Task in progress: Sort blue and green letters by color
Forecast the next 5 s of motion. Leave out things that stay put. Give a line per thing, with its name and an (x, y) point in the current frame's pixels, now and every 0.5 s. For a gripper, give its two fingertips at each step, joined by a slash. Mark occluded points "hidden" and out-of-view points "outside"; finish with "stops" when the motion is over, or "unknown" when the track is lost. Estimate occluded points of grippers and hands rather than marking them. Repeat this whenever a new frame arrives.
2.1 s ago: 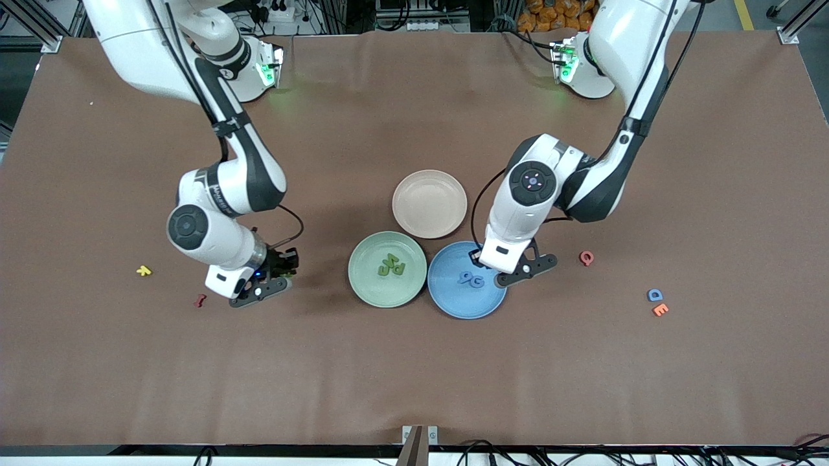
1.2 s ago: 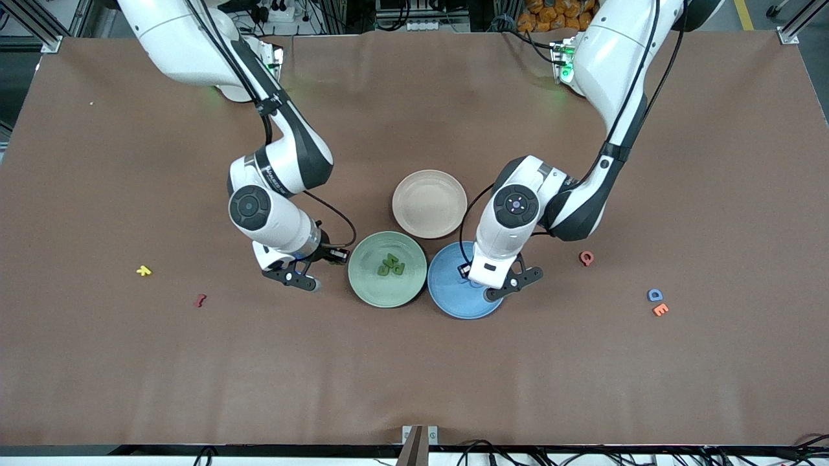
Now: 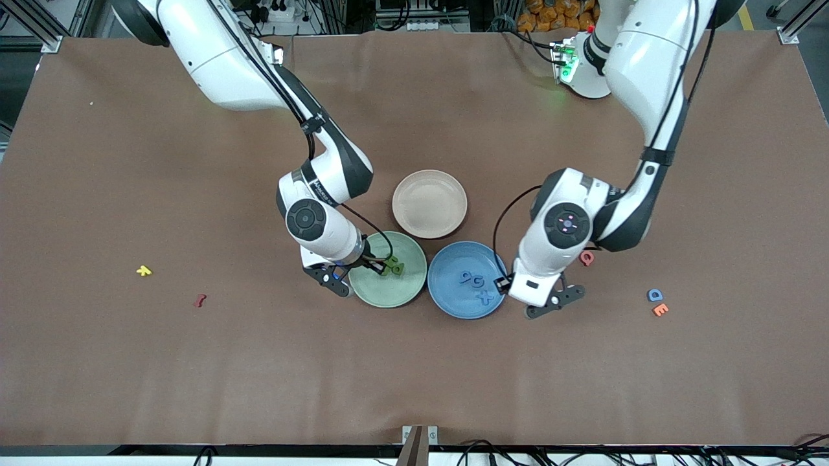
robot's left gripper: (506, 290)/(526, 282) (555, 290)/(576, 285) (609, 294)/(632, 293) (649, 294)/(672, 295) (655, 307)/(677, 308) (649, 306)/(670, 307) (645, 302)/(666, 302) (650, 299)/(671, 300) (648, 299)/(670, 300) stops
robot's right gripper: (367, 260)/(377, 266) (363, 259)/(386, 274) (359, 256)/(387, 274) (342, 245)/(373, 264) (306, 234)/(339, 252) (281, 218)/(319, 229) (254, 203)/(294, 211) (251, 199)/(291, 205) (224, 197)/(266, 199) (172, 197)/(218, 194) (121, 188)/(171, 184)

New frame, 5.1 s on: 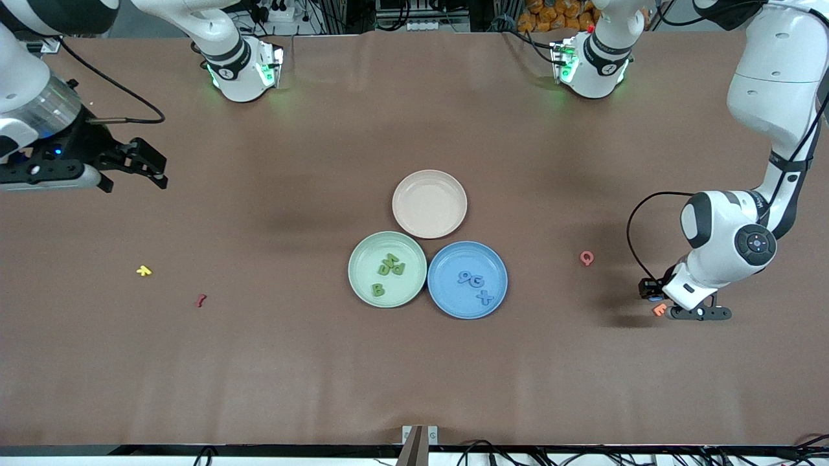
robot's left gripper: (644, 296)/(665, 296) (644, 296)/(665, 296) (645, 296)/(666, 296) (644, 296)/(665, 296) (644, 297)/(664, 297) (646, 297)/(661, 297) (647, 297)/(660, 297) (648, 300)/(661, 300) (644, 302)/(657, 302) (619, 292)/(633, 291) (571, 278)/(585, 275)
robot's right gripper: (114, 188)/(164, 185) (82, 180)/(136, 176) (81, 175)/(135, 171) (85, 173)/(138, 168) stops

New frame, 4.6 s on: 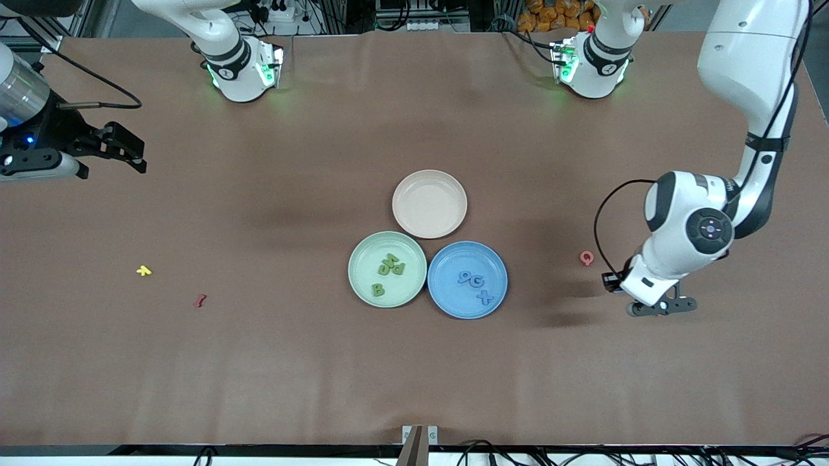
robot's left gripper: (611, 289)/(624, 288) (562, 275)/(575, 272) (520, 260)/(533, 256) (501, 258)/(513, 253) (481, 264)/(493, 259) (477, 272)/(489, 267) (473, 283)/(485, 277) (472, 286)/(484, 280) (470, 288)/(482, 282) (465, 291)/(491, 279) (502, 305)/(528, 296)

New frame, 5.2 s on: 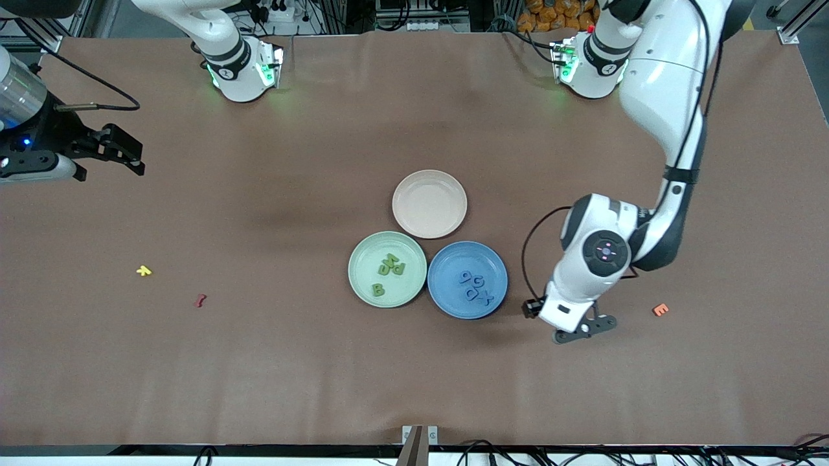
robot's left gripper: (532, 315)/(560, 307) (591, 326)/(620, 321) (633, 327)/(664, 323) (653, 319)/(685, 315) (692, 310)/(739, 304) (703, 280)/(755, 275) (723, 217)/(780, 211) (716, 168)/(773, 161) (707, 151)/(763, 144) (702, 151)/(756, 145) (703, 151)/(756, 146)

